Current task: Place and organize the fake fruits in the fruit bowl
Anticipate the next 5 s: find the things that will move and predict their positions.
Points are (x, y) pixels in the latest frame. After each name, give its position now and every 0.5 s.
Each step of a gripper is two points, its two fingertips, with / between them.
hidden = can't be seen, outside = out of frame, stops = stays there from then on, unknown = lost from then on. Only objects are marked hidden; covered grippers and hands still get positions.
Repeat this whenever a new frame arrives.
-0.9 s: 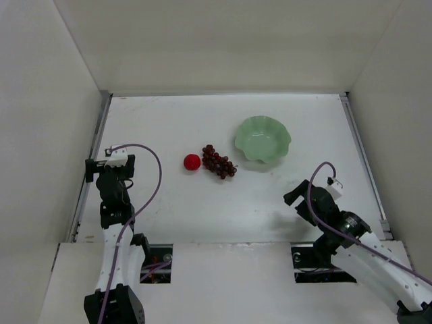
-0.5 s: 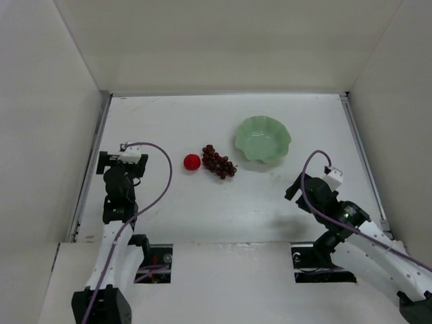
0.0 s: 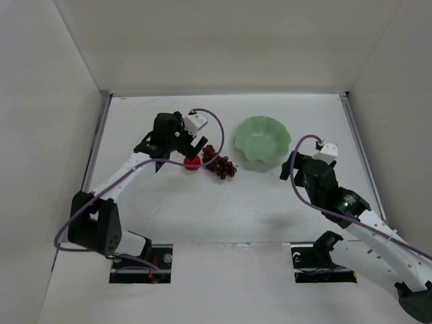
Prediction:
red fake apple: (192, 162) (192, 163) hidden hidden (257, 143) (260, 139) (262, 138) (264, 141) (264, 141) (270, 142) (272, 142)
dark red grape bunch: (219, 162) (219, 162) (219, 162) (219, 162) (219, 162) hidden hidden (209, 146) (251, 131) (257, 139) (256, 144)
robot's left gripper: (183, 131)/(200, 148) (191, 155)/(203, 167) (189, 153)/(197, 163) (258, 107)/(265, 121) (259, 116)/(270, 137) (220, 135)/(222, 160) (229, 161)/(220, 180) (218, 146)/(218, 150) (250, 112)/(250, 116) (266, 115)/(266, 136) (213, 79)/(226, 103)
robot's right gripper: (284, 164)/(309, 169) (284, 166)/(308, 171) (284, 167)/(308, 172) (308, 160)/(329, 171) (311, 157)/(333, 169) (292, 159)/(314, 167) (293, 159)/(315, 166) (292, 159)/(314, 167) (299, 159)/(320, 168) (306, 160)/(326, 171) (306, 162)/(327, 173)

